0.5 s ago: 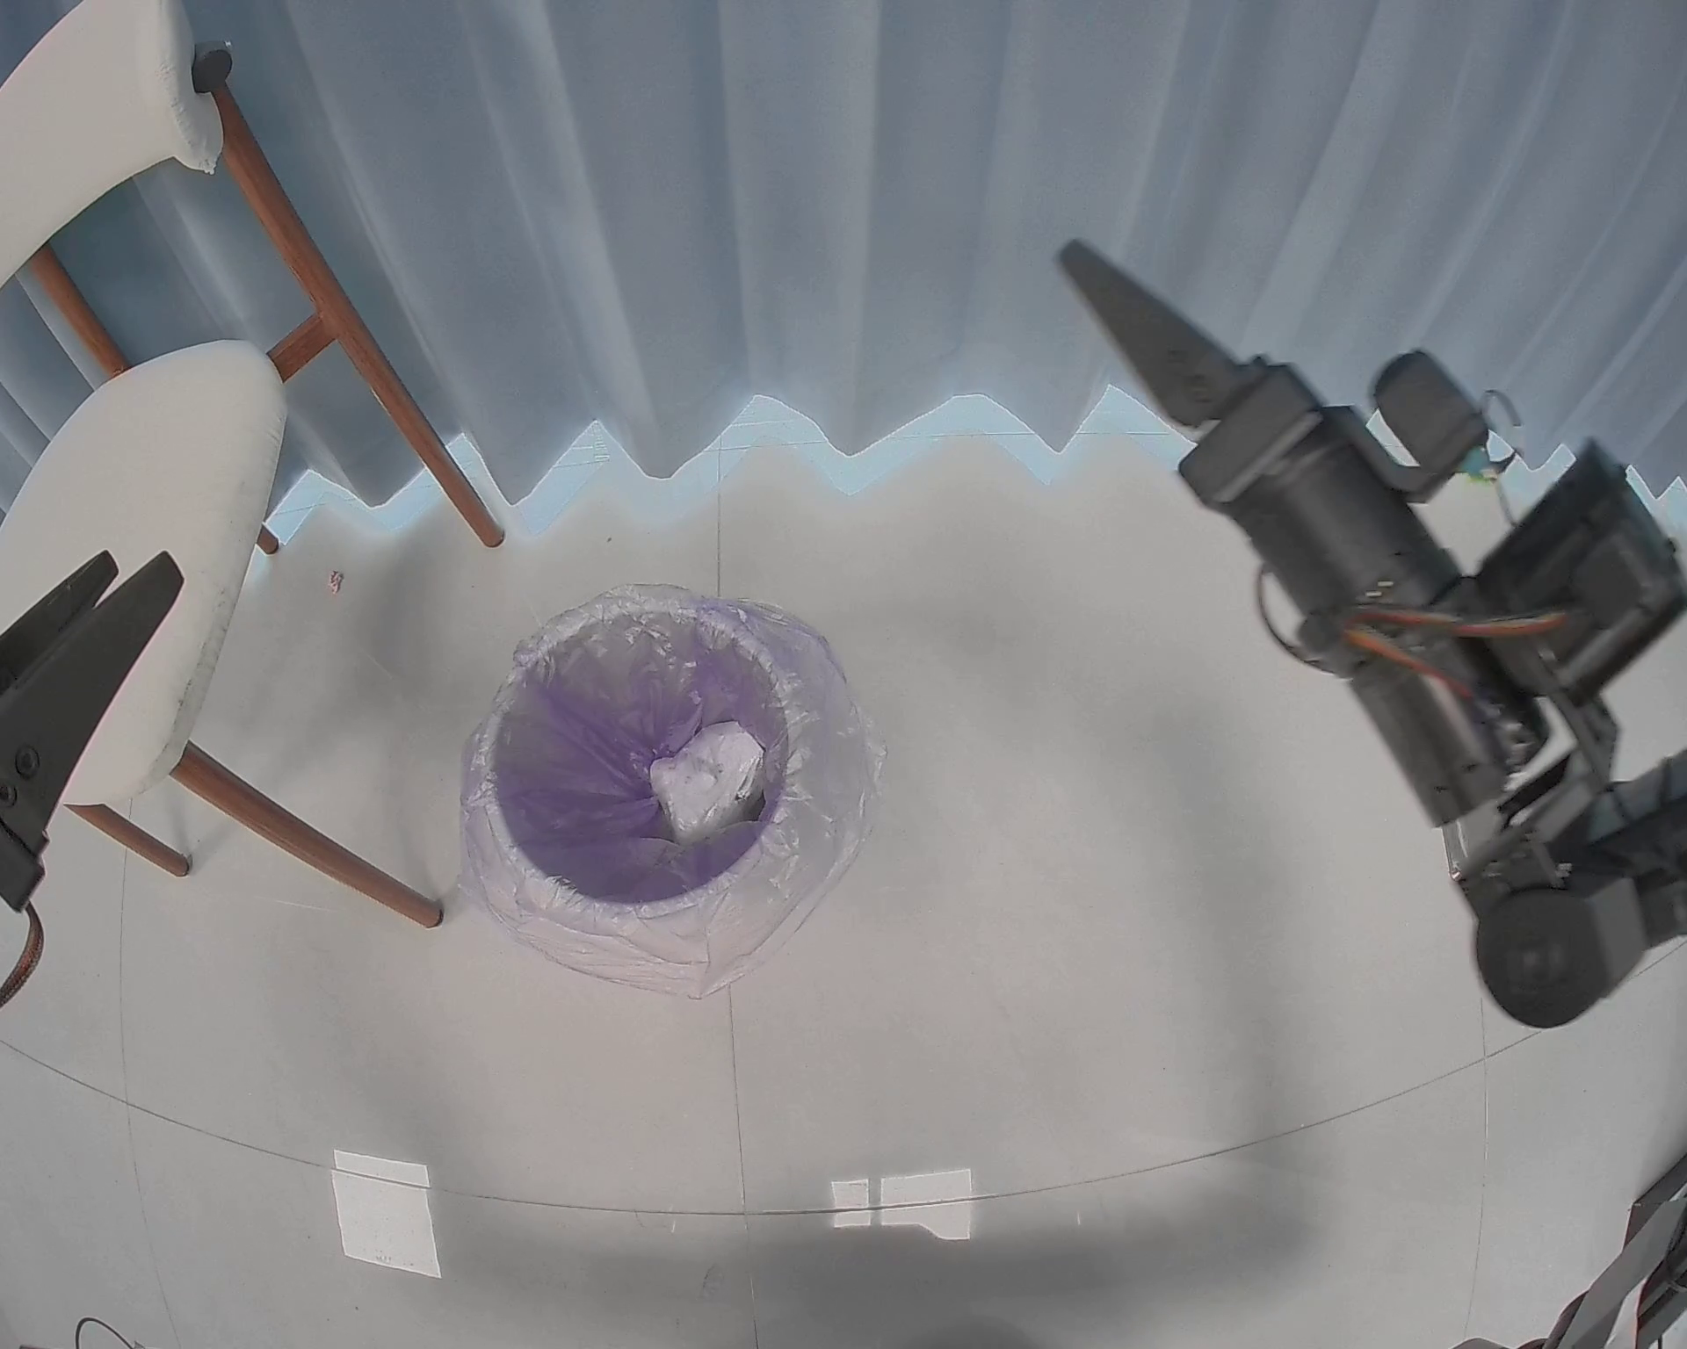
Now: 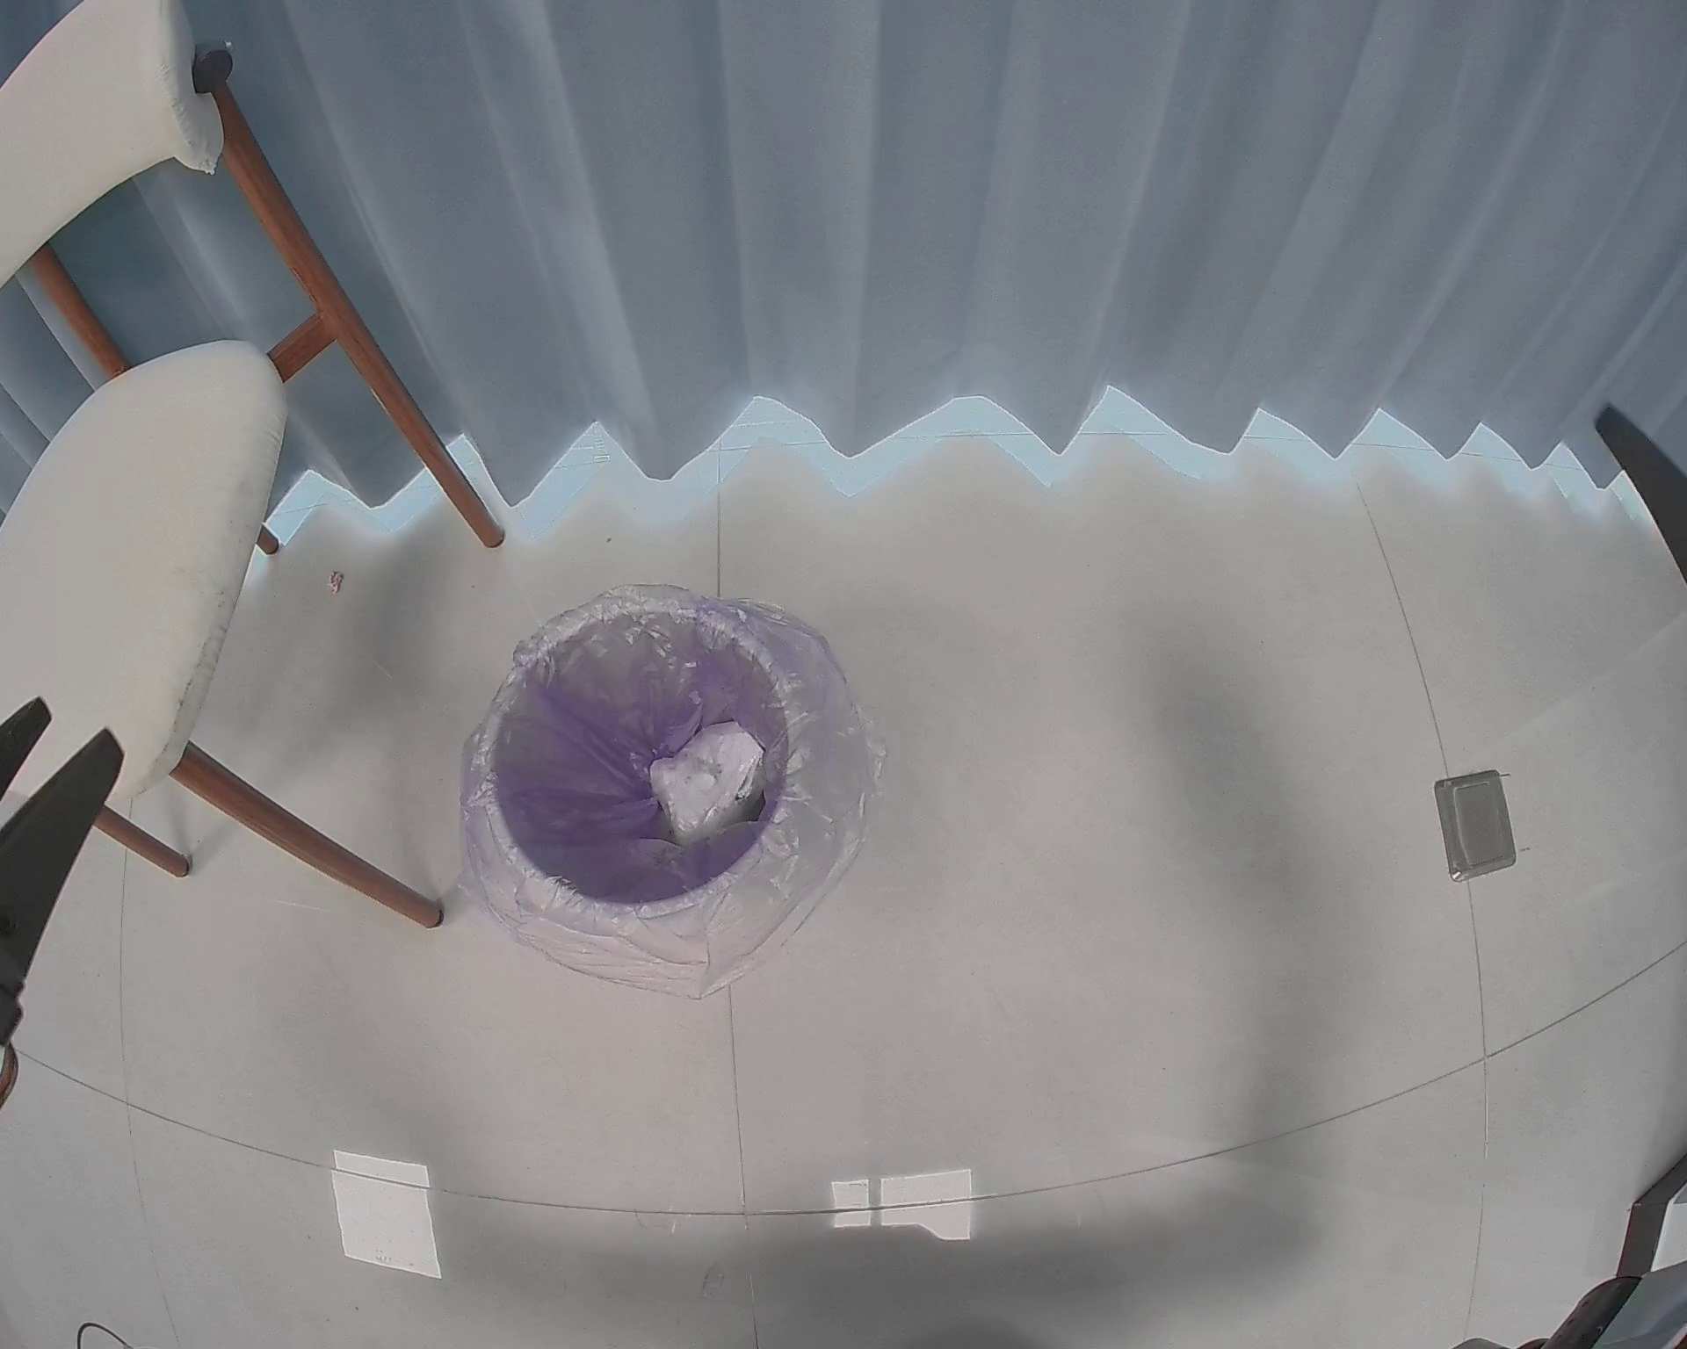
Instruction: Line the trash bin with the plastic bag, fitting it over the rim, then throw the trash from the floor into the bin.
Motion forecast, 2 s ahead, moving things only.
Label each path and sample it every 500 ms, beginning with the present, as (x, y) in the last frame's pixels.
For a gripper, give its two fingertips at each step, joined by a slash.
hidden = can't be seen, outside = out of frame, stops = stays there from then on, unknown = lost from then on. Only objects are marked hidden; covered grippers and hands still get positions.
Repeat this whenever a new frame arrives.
robot's left gripper: (43, 711)/(108, 749) (22, 1022)/(115, 1112) (48, 1124)/(169, 1172) (100, 1142)/(228, 1222) (109, 1149)/(236, 1229)
robot's right gripper: (1611, 447)/(1630, 484) (1672, 1018)/outside (1568, 1155)/(1655, 1076) stops

